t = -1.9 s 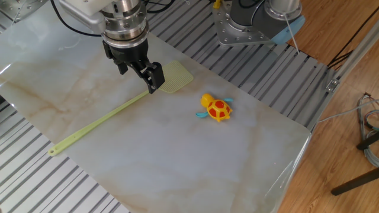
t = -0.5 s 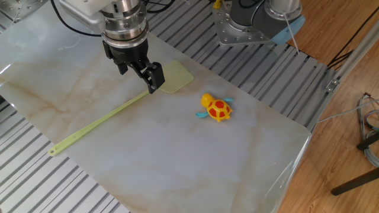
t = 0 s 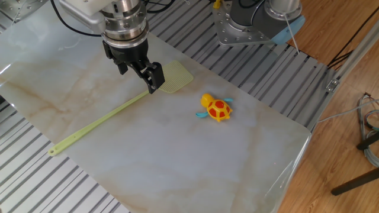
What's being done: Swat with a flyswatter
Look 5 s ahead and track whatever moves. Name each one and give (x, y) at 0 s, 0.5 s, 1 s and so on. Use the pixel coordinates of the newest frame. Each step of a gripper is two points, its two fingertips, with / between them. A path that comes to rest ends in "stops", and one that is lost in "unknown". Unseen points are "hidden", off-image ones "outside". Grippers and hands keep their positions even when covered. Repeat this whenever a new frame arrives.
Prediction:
gripper: (152, 89)/(126, 71) (152, 89)/(126, 71) (126, 94)/(126, 94) (115, 101)/(115, 101) (114, 102)/(113, 102) (118, 103)/(114, 99) (127, 95)/(122, 91) (136, 88)/(128, 83) (152, 89)/(139, 83) (150, 99)/(135, 93) (140, 105)/(127, 98)

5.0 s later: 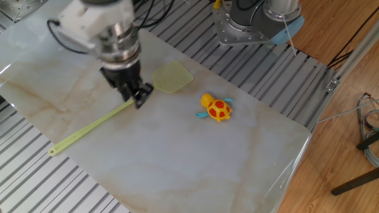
light green flyswatter: (122, 107) (122, 107) (122, 107) (122, 107) (122, 107) (122, 107) (122, 107) (121, 104) (122, 102) (109, 114) (104, 122)
gripper: (141, 104)/(128, 97) (132, 110)/(121, 103) (120, 110)/(110, 104) (113, 115)/(105, 108) (110, 117)/(103, 109) (110, 117)/(103, 109) (112, 118)/(105, 111) (107, 114)/(107, 114) (110, 110)/(110, 110) (103, 118)/(102, 118) (92, 134)/(92, 134)

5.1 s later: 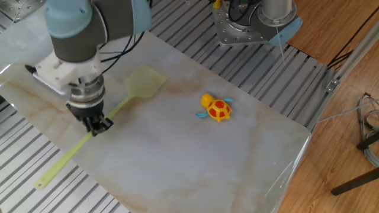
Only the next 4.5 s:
light green flyswatter: (103, 124) (111, 117) (109, 128) (112, 122) (115, 108) (118, 100) (113, 98) (114, 105) stops
gripper: (93, 133)/(92, 133) (102, 126)/(102, 126) (100, 136)/(100, 136) (101, 133)/(100, 132) (101, 112)/(101, 112) (103, 106)/(103, 105) (99, 104)/(98, 102) (100, 116)/(89, 101) (102, 114)/(102, 114) (109, 110)/(108, 110)

